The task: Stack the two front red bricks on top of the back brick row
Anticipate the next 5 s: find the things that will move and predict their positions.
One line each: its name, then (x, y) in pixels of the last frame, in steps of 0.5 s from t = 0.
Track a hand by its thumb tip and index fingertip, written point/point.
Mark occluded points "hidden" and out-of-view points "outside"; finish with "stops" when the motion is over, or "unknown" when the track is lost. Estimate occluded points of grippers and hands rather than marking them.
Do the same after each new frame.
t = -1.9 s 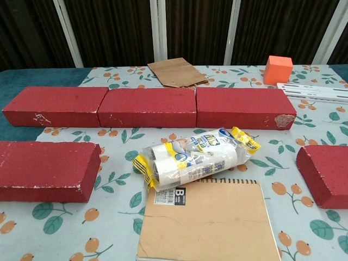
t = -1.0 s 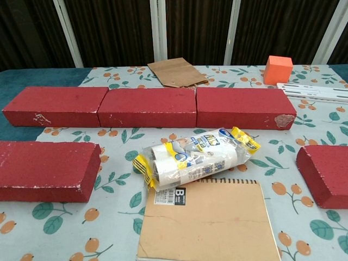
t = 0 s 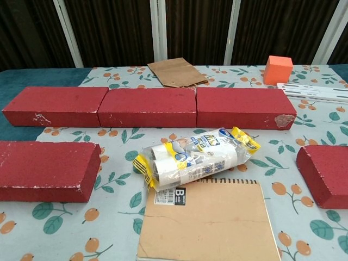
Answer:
red brick: (340, 176) (340, 176) (340, 174) (340, 173) (339, 169) (328, 142) (303, 104) (247, 85) (218, 89) (209, 88) (208, 87)
right robot hand: outside (347, 196)/(342, 135) (347, 194)/(337, 138) (347, 193)/(333, 140) (347, 190)/(332, 139) (339, 161)/(314, 114) (304, 119)/(275, 82) (237, 97)/(223, 68) (209, 100)/(198, 72) (200, 99)/(189, 71) (198, 98)/(188, 69)

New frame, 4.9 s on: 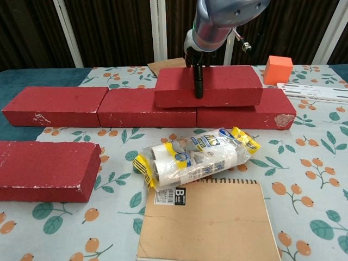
red brick: (208, 86) (206, 88) (203, 90) stops
right robot hand: (199, 98)/(189, 69) (196, 99)/(186, 70) (194, 101)/(184, 71) (194, 100)/(183, 71) (193, 100)/(183, 69) (192, 100)/(183, 68) (187, 87)/(177, 54) outside outside outside outside

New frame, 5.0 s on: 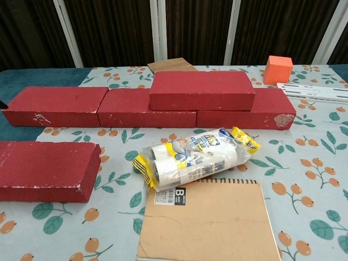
red brick: (38, 171) (38, 171) (38, 171) (38, 171) (37, 170) (36, 170) (41, 142) (51, 80) (62, 65) (72, 75) (83, 84)
left robot hand: (0, 158)/(7, 108) (0, 179)/(38, 126) (1, 188)/(56, 133) (3, 190)/(55, 136) (4, 190)/(54, 138) (4, 189)/(55, 137) (12, 160)/(57, 115) (28, 91)/(66, 54) (48, 75)/(79, 41) (60, 86)/(87, 52) (72, 95)/(96, 60)

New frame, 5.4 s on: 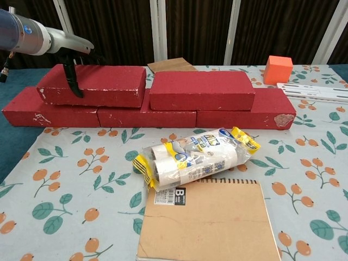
red brick: (92, 86) (101, 88) (101, 90) (102, 87) (104, 88) stops
left robot hand: (82, 96)/(104, 63) (90, 99)/(115, 67) (91, 101)/(115, 69) (92, 99)/(115, 67) (95, 99)/(117, 68) (96, 100)/(119, 69) (96, 101)/(120, 70) (95, 86)/(117, 51) (85, 63)/(95, 23) outside outside

